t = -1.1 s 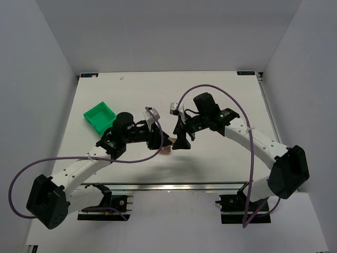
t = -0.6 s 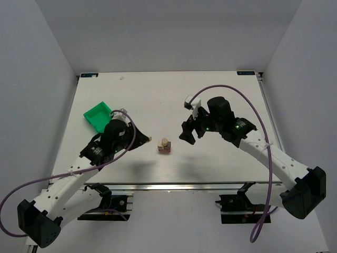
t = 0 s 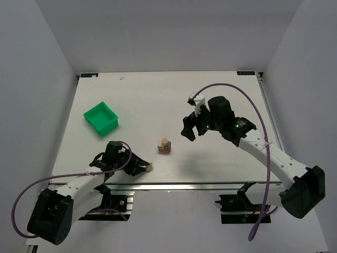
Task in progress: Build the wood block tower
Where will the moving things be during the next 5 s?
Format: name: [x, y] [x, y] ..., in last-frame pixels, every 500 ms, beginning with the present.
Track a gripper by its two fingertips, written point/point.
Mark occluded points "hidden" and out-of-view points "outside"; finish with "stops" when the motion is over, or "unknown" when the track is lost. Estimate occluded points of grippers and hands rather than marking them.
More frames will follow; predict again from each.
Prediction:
robot's left gripper: [146, 169]/[148, 164] [142, 171]/[147, 159] [123, 143]/[133, 130] [100, 139]/[114, 127] [97, 140]/[111, 128] [98, 141]/[113, 129] [99, 140]/[113, 129] [100, 139]/[114, 128] [102, 138]/[117, 128] stops
robot's right gripper: [181, 133]/[192, 122] [182, 134]/[194, 124] [180, 139]/[189, 125] [153, 167]/[154, 150] [150, 172]/[150, 156] [146, 170]/[146, 158] [144, 163]/[144, 157] [157, 132]/[159, 126] [163, 137]/[164, 131] [163, 140]/[164, 134] [163, 141]/[164, 136]

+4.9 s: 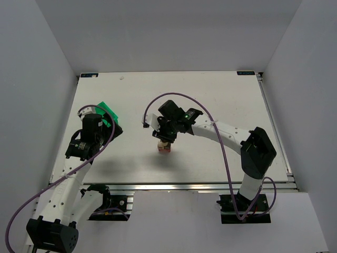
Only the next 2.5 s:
robot's right gripper: [163, 141]/[164, 135] [163, 142]/[164, 136] [163, 142]/[164, 136] [163, 146]/[165, 132] [180, 123]/[193, 112] [216, 137]/[234, 139]

